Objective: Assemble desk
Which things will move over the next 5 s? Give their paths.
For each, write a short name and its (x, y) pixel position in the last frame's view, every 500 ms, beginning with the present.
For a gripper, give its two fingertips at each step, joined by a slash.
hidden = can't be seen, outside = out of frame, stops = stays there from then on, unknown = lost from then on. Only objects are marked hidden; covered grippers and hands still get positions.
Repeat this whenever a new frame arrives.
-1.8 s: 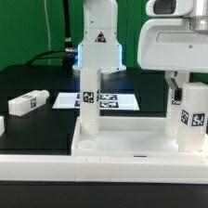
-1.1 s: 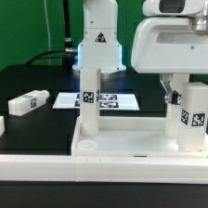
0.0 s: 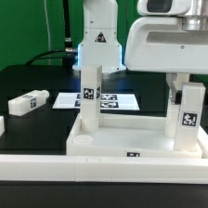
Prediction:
white square tabletop: (136, 138) (125, 131) (125, 135) (121, 134) stops
white table leg: (91, 94) (95, 86) (89, 91) (89, 90) (91, 89) stops
white table leg: (177, 99) (177, 98) (173, 98) (171, 97) (172, 98) stops
white table leg: (189, 117) (171, 116) (171, 117) (164, 117) (162, 117) stops
gripper: (181, 102)/(202, 104) (161, 101)/(180, 104) (150, 95)/(188, 104) (126, 68)/(165, 72) (120, 68)/(158, 73) (55, 68)/(89, 71) (47, 72)/(81, 75) (1, 79)/(29, 83) outside/(23, 85) outside/(25, 95) (3, 92)/(28, 94)

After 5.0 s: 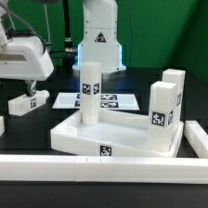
white table leg: (28, 102) (28, 102) (28, 102) (28, 100) (29, 93) (29, 87) (29, 83) (29, 83) (35, 77) (35, 77) (37, 76)
gripper: (3, 92)/(28, 94) (7, 94)/(31, 96) (7, 95)/(31, 97) (7, 98)/(31, 101) (16, 103)/(32, 106) (17, 101)/(27, 102) (15, 81)/(27, 82) (17, 81)/(29, 82) (23, 73)/(35, 75) (25, 68)/(39, 69) (27, 63)/(42, 64)

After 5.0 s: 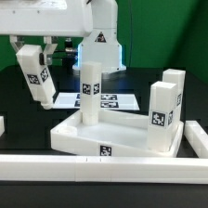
white table leg: (37, 76) (43, 77) (54, 78) (61, 81) (67, 87) (69, 92) (68, 95) (68, 97) stops
gripper: (27, 63)/(42, 64) (36, 59)/(52, 61) (43, 61)/(59, 63) (52, 64)/(69, 66) (61, 69)/(78, 71) (60, 76)/(77, 78) (60, 81)/(77, 83) (60, 81)/(77, 84) (49, 79)/(87, 85) (47, 65)/(86, 69) (50, 73)/(88, 76)

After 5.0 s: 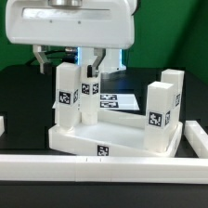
white square tabletop: (119, 133) (119, 133) (119, 133) (120, 133) (122, 134) (123, 134) (124, 134) stops
white table leg: (90, 89) (90, 89) (90, 89) (91, 89) (93, 89) (94, 89) stops
white table leg: (171, 99) (171, 99) (171, 99) (172, 99) (174, 99) (175, 100) (176, 100) stops
white table leg: (159, 117) (159, 117) (159, 117) (161, 117) (161, 118) (163, 118) (165, 118) (167, 118) stops
white table leg: (68, 97) (68, 97) (67, 97) (67, 97) (67, 97) (68, 98) (70, 99) (72, 99) stops
gripper: (50, 73)/(88, 76) (45, 78)/(83, 81) (52, 77)/(81, 80) (57, 78)/(74, 80) (59, 78)/(73, 81) (60, 77)/(68, 82) (65, 77)/(65, 82) (68, 77)/(66, 84) (64, 76)/(73, 87) (57, 77)/(81, 85) (53, 79)/(90, 84)

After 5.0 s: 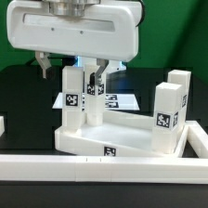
gripper: (53, 79)/(90, 84) (53, 80)/(92, 82) (63, 81)/(81, 82) (63, 80)/(78, 83) (63, 80)/(73, 84) (62, 80)/(65, 84) (61, 78)/(76, 88) (59, 81)/(94, 87) (56, 84)/(96, 85) (60, 85)/(90, 85) (65, 85)/(83, 85)

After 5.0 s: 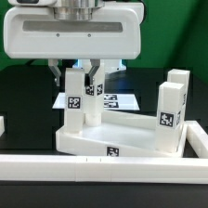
white table leg: (94, 90) (96, 89) (97, 89) stops
white table leg: (170, 118) (165, 118) (164, 118) (161, 118) (162, 118) (162, 118) (163, 118) (163, 118) (163, 118) (162, 118) (161, 118)
white table leg: (74, 101) (72, 100) (71, 100) (72, 100) (72, 100) (72, 100) (72, 100) (72, 100) (72, 100) (71, 100) (69, 100)
gripper: (65, 85)/(83, 85) (63, 83)/(79, 85) (63, 82)/(74, 86) (66, 81)/(72, 87) (65, 80)/(74, 89) (59, 80)/(84, 89) (52, 81)/(87, 87) (52, 84)/(92, 85) (52, 87)/(90, 84) (62, 86)/(80, 85) (60, 85)/(77, 86)

